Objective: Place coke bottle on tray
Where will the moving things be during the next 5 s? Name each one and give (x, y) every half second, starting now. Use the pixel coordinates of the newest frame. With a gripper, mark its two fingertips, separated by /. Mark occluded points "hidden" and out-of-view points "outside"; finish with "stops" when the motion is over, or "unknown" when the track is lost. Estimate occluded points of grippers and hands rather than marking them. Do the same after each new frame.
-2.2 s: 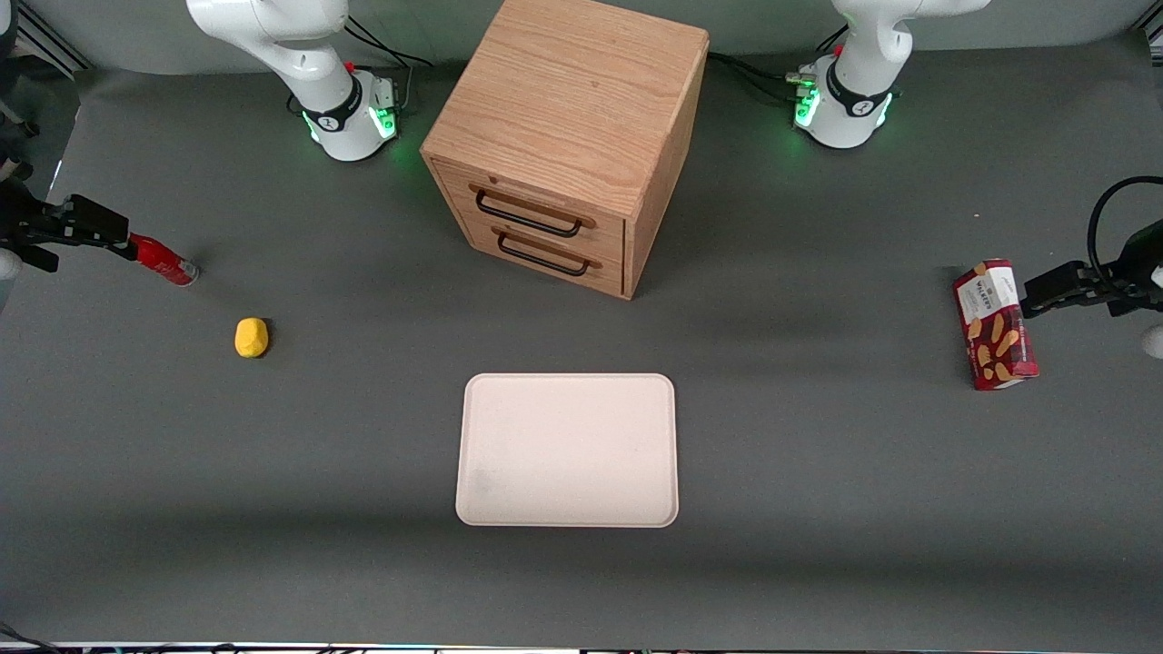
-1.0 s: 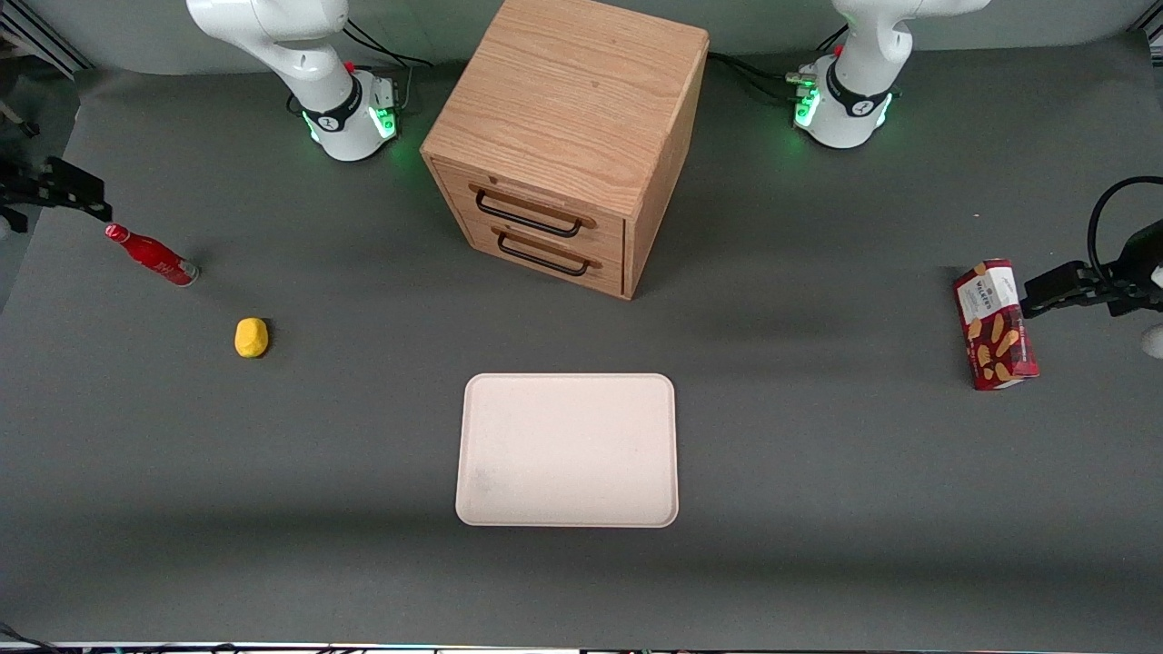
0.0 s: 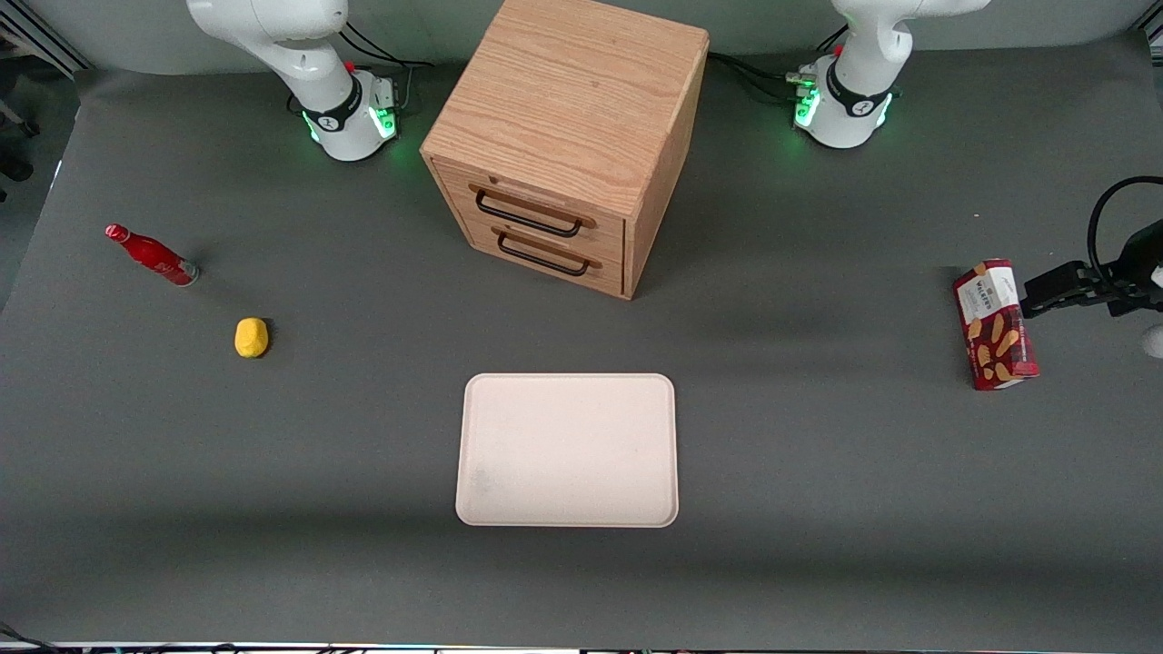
red coke bottle: (158, 258) (158, 258) (158, 258) (158, 258) (158, 258) (158, 258) (158, 258) (158, 258) (159, 259) (153, 260) (116, 246)
gripper: outside outside outside/(46, 165) (49, 220)/(103, 212) (75, 232)/(126, 226) (90, 232)/(138, 227) (100, 235)/(146, 230) (107, 236)/(144, 232) (120, 238)/(136, 236) (116, 241)/(133, 238) (71, 228)/(89, 225)

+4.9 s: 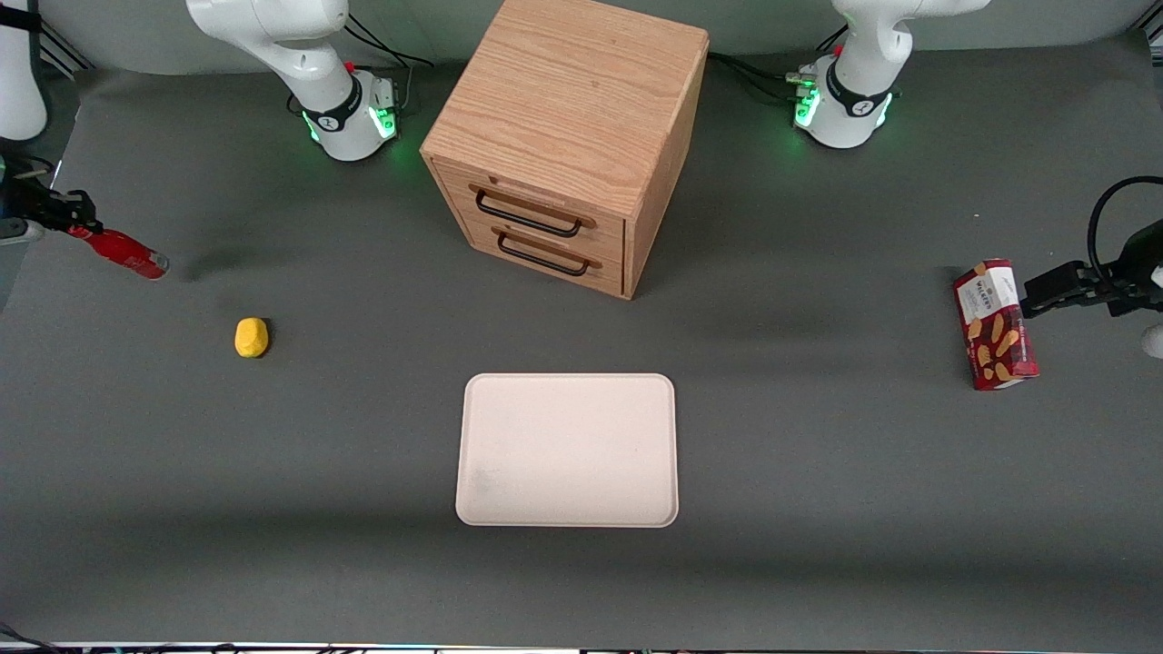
red coke bottle: (124, 251) (70, 221) (22, 190) (18, 197) (106, 265) (237, 311) (363, 342) (429, 370) (456, 413) (474, 424) (477, 431)
gripper: (79, 232)/(97, 229) (12, 200)/(33, 196) outside outside (16, 233)/(44, 223) (193, 300)/(218, 289) (349, 323)/(373, 316) (400, 355)/(424, 348) (426, 401)/(447, 395) (447, 412)/(466, 406) (452, 426)/(471, 421)

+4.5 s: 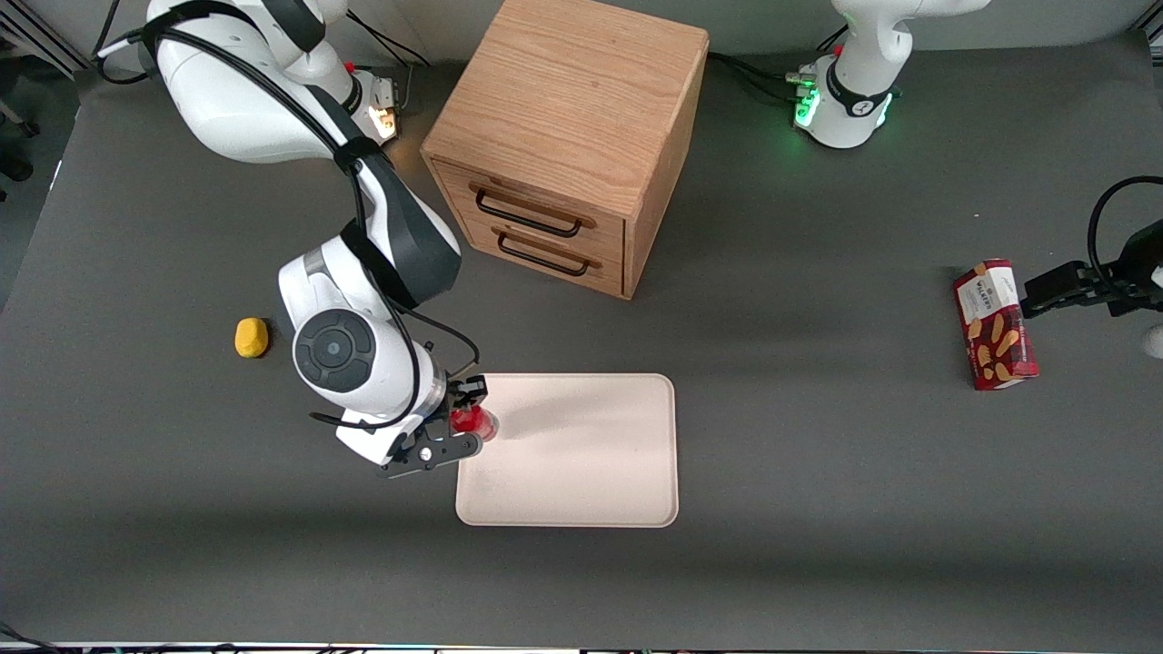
gripper: (446, 411)/(466, 406) (452, 425)/(471, 420) (457, 430)/(476, 425) (451, 432)/(482, 425) (429, 430)/(486, 418) (376, 376)/(442, 365) (249, 297)/(325, 290) (103, 250)/(182, 242) (48, 251)/(123, 244) (51, 270)/(127, 263) (46, 271)/(123, 265)

